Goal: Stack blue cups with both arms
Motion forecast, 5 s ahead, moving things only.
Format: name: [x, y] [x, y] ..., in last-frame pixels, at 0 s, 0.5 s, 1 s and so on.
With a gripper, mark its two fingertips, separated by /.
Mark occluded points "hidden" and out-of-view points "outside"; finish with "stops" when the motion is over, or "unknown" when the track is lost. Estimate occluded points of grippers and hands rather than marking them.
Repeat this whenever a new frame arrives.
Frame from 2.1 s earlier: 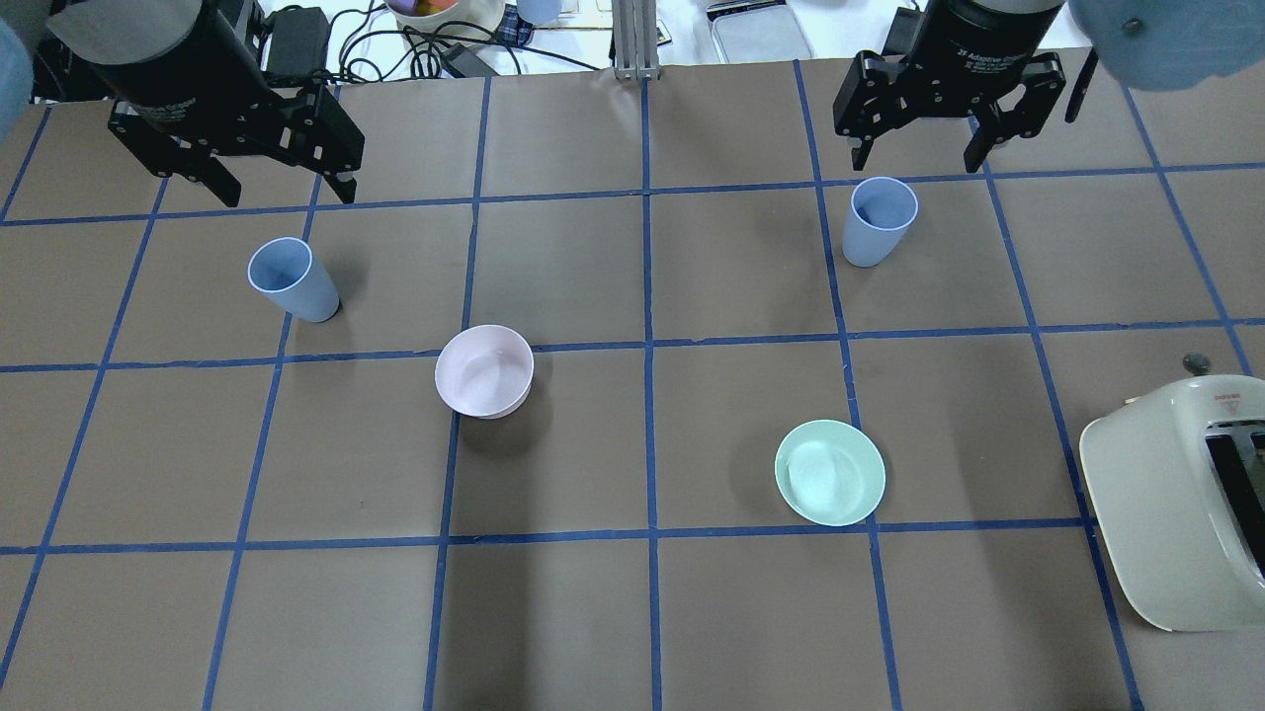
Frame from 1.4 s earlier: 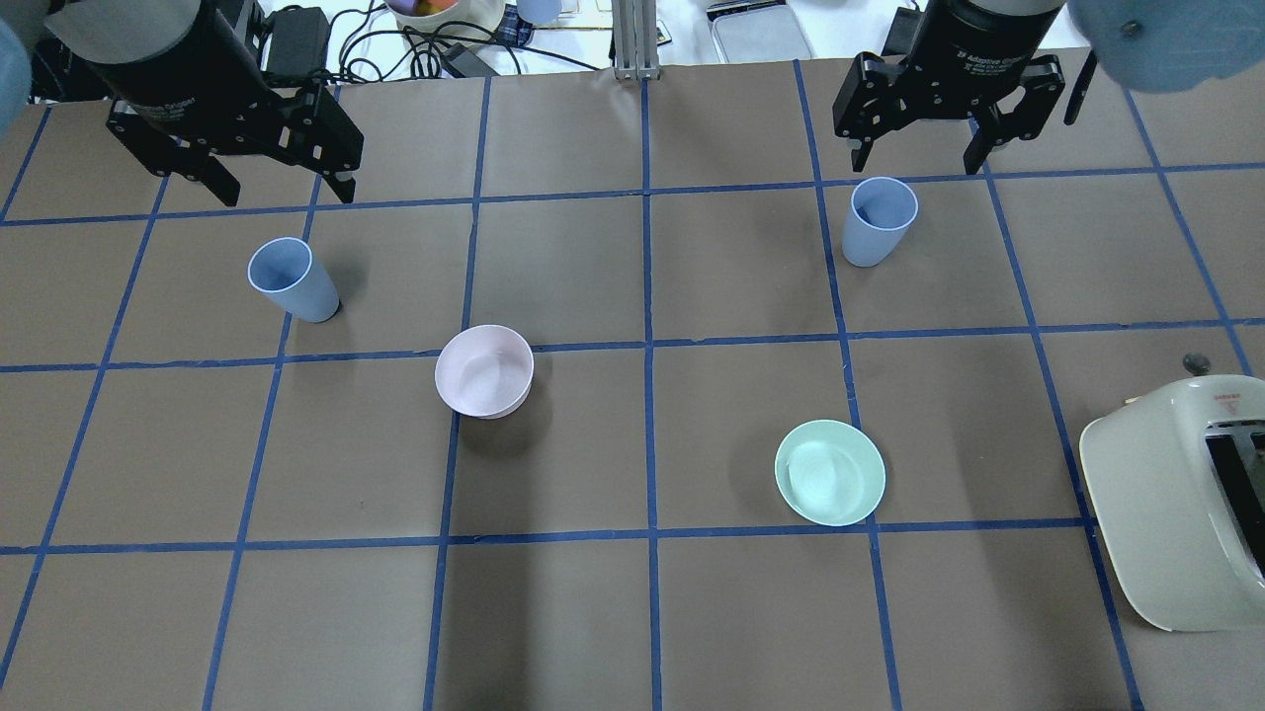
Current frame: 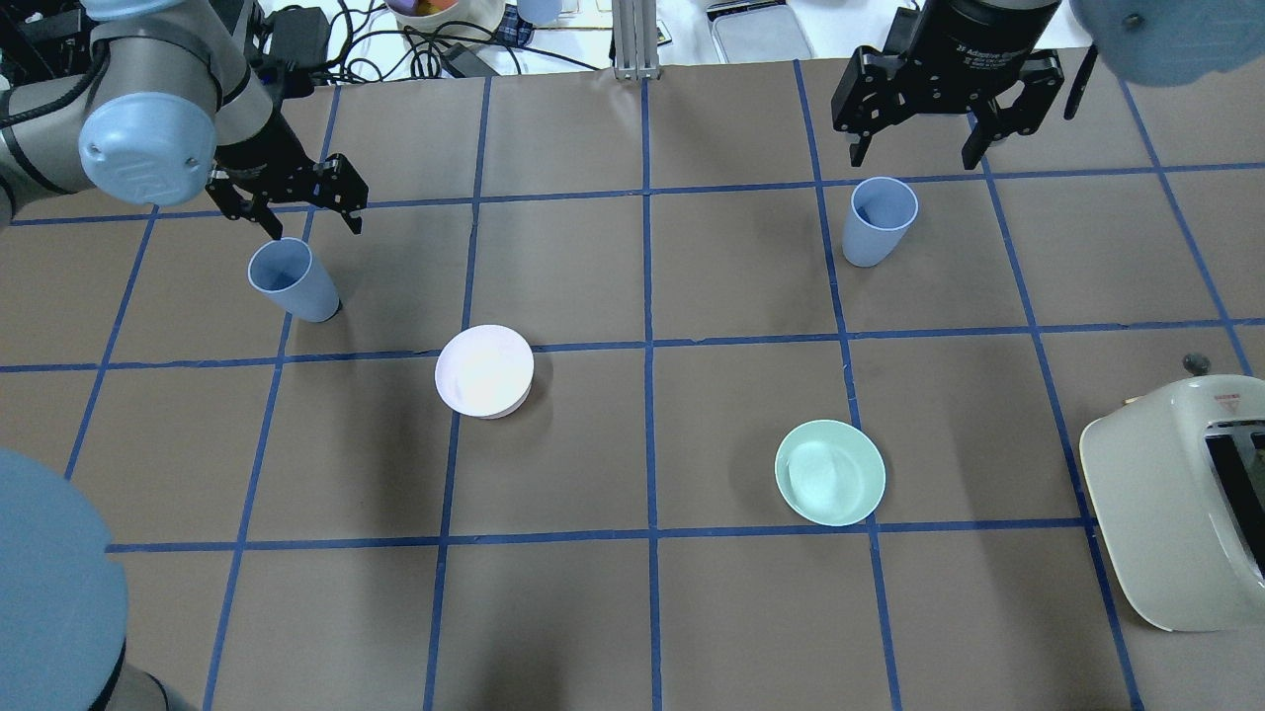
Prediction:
blue cup: [294, 280] [294, 280] [334, 258] [378, 233] [467, 242] [623, 304] [642, 317] [652, 314] stops
robot's left gripper: [282, 232]/[355, 226] [291, 271]/[346, 264] [318, 274]/[328, 273] [397, 213]/[401, 213] [572, 228]/[576, 228] [651, 290]/[655, 290] [653, 303]/[675, 303] [584, 238]/[656, 231] [444, 193]/[536, 181] [327, 197]/[428, 188] [309, 208]/[410, 199]
robot's right gripper: [859, 159]/[962, 162] [858, 159]/[961, 163] [857, 160]/[960, 163] [858, 159]/[961, 162] [858, 159]/[961, 163] [863, 159]/[966, 162] [877, 155]/[980, 159] [899, 142]/[1001, 148] [901, 109]/[994, 116] [910, 112]/[993, 120] [916, 141]/[994, 151]

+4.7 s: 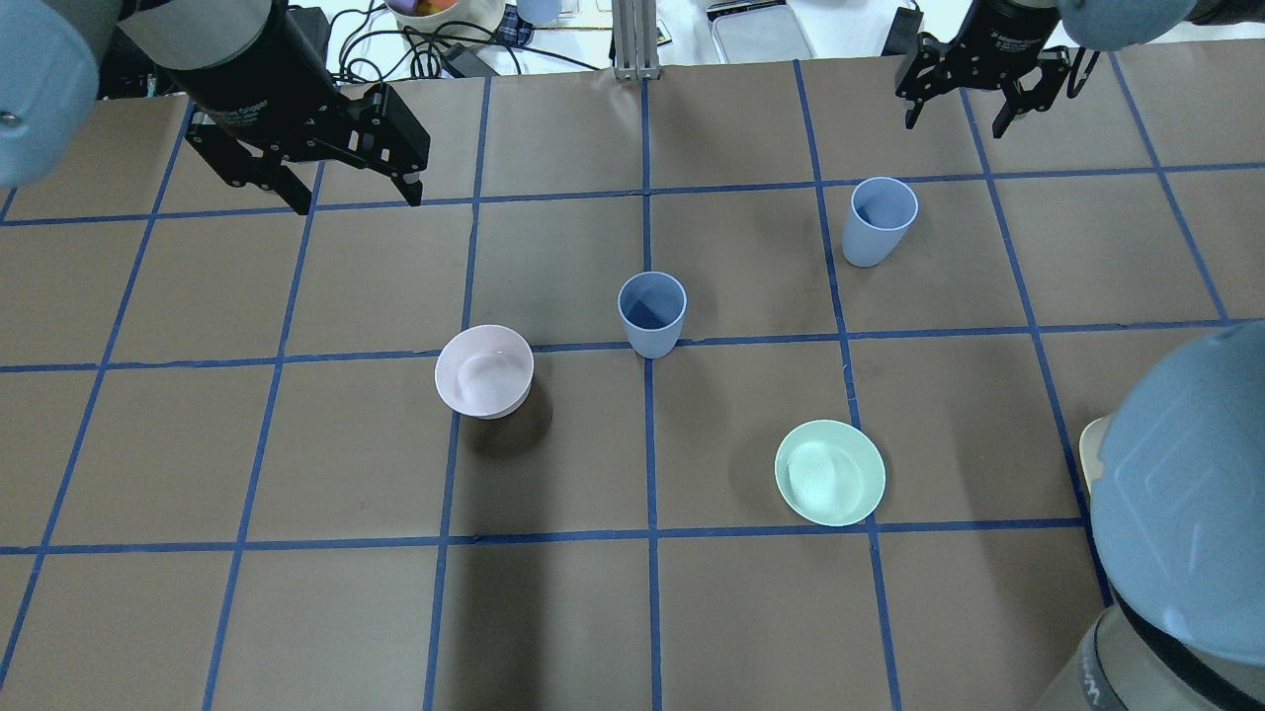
blue cup: [878, 221] [878, 221] [878, 221] [878, 221] [874, 211] [867, 196] [779, 214] [690, 231] [659, 248] [652, 265] [652, 276]
robot's left gripper: [313, 205]/[414, 195] [298, 206]/[401, 200] [283, 203]/[387, 198] [281, 201]/[385, 197] stops
robot's right gripper: [914, 121]/[994, 130] [913, 155]/[989, 165] [894, 173]/[966, 185] [888, 197]/[952, 208] [895, 217]/[905, 219] [895, 197]/[898, 197] [791, 203]/[795, 203] [715, 232]/[719, 232] [691, 251]/[694, 251] [689, 265]/[693, 266] [688, 278]/[692, 278]

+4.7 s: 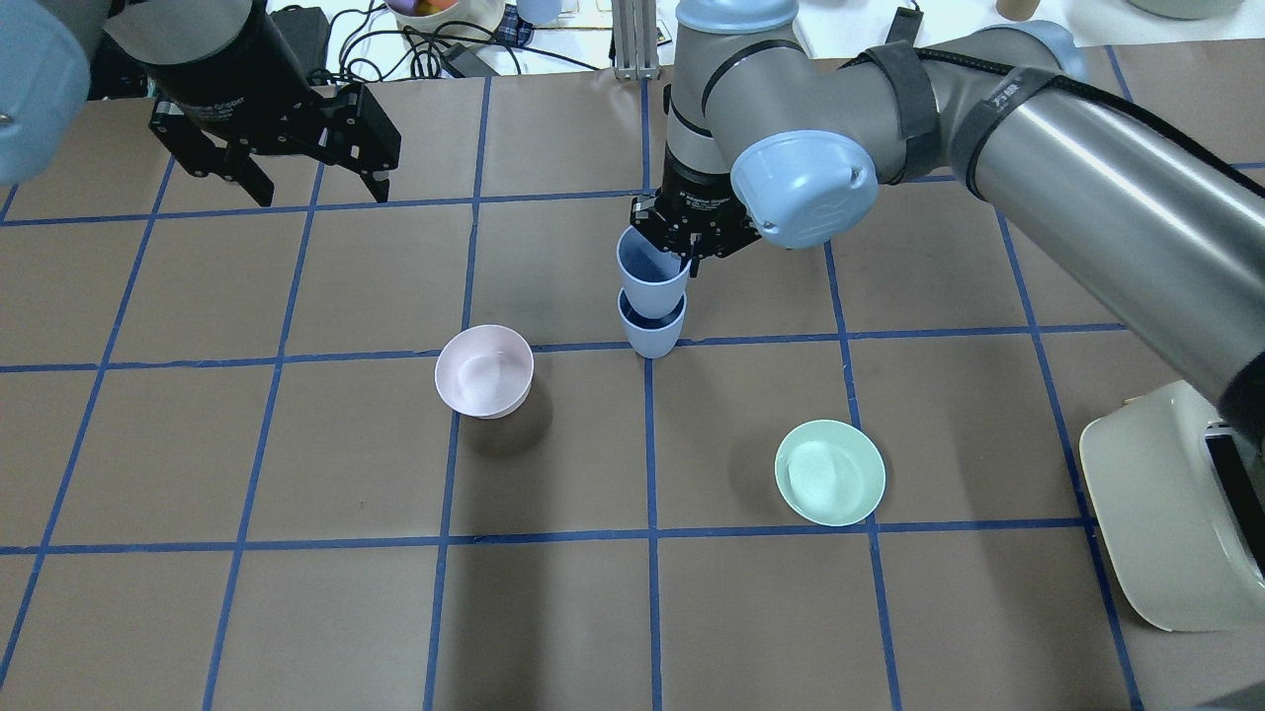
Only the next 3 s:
robot's right gripper: [689, 269]/[693, 269] [687, 284]/[690, 284] [671, 280]/[704, 283] [691, 225]/[772, 226] [835, 139]/[927, 139] [878, 152]/[982, 150] [892, 163]/[999, 160]

